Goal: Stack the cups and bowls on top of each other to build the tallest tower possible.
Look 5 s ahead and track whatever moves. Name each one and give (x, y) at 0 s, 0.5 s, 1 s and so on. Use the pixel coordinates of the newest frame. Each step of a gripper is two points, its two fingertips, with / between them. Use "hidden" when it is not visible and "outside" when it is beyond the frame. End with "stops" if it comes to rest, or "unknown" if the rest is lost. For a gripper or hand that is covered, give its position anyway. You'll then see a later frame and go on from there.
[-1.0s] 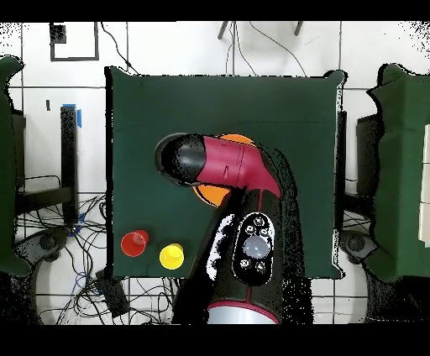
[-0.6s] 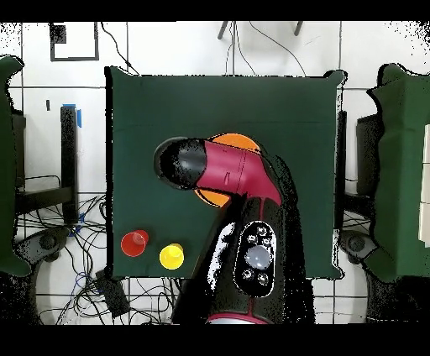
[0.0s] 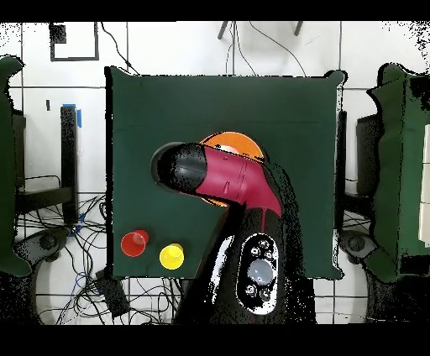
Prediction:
gripper: (195, 154)/(209, 161) (194, 153)/(208, 160) (194, 153)/(208, 160) (194, 151)/(208, 158) (192, 152)/(206, 160) (190, 155)/(205, 163) (188, 157)/(203, 164) (176, 160)/(191, 167) (166, 161)/(181, 169) (159, 162)/(173, 170) (161, 156)/(175, 164)

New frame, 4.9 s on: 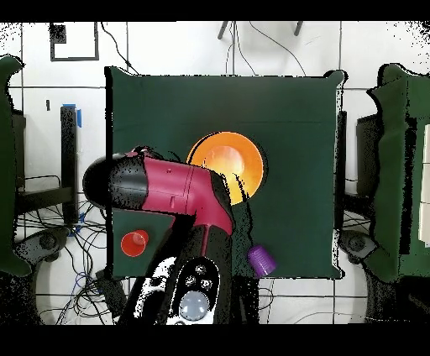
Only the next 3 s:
gripper: (161, 156)/(175, 164) (163, 156)/(176, 164) (166, 151)/(179, 159) (160, 154)/(173, 162) (154, 153)/(166, 161) (156, 155)/(168, 163) (156, 157)/(169, 165)

